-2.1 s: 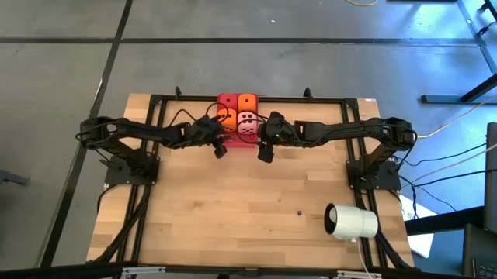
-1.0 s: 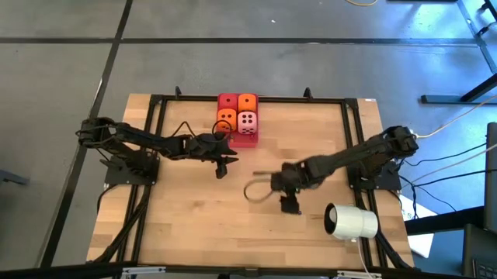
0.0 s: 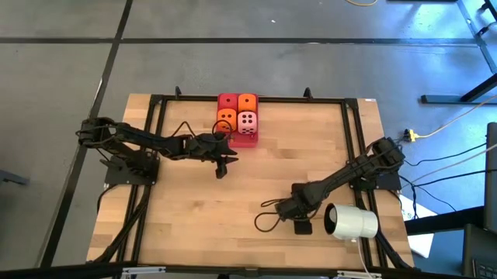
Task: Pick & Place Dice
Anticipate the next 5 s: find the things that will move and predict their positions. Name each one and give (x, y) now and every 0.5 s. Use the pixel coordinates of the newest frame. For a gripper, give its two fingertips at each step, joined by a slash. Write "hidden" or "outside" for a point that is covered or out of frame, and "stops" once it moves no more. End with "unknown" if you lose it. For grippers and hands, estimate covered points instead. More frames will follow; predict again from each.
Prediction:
robot's left gripper: (237, 153)/(238, 157) (237, 153)/(237, 157) (237, 154)/(237, 158) (231, 154)/(232, 157) (223, 149)/(224, 151) stops
robot's right gripper: (299, 219)/(299, 208) (299, 213)/(299, 210) (280, 205)/(280, 202) (253, 152)/(253, 149) (251, 139)/(252, 135) (251, 140)/(252, 133) (255, 143)/(256, 135) (271, 146)/(271, 138) (292, 132)/(295, 123) (307, 143)/(309, 135) (320, 148)/(321, 140)

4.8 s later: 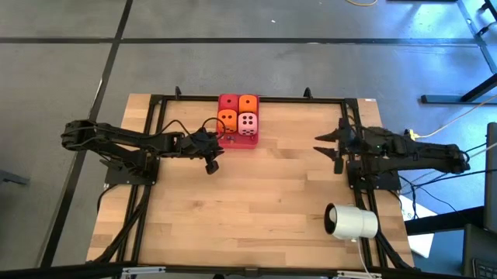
robot's left gripper: (223, 148)/(224, 150) (223, 148)/(224, 150) (223, 148)/(224, 150) (223, 148)/(224, 150) (221, 144)/(221, 146) (196, 140)/(197, 143) (195, 145)/(195, 148) stops
robot's right gripper: (313, 147)/(315, 138) (330, 148)/(330, 139) (326, 150)/(326, 141) (314, 155)/(314, 147) (311, 158)/(311, 149) stops

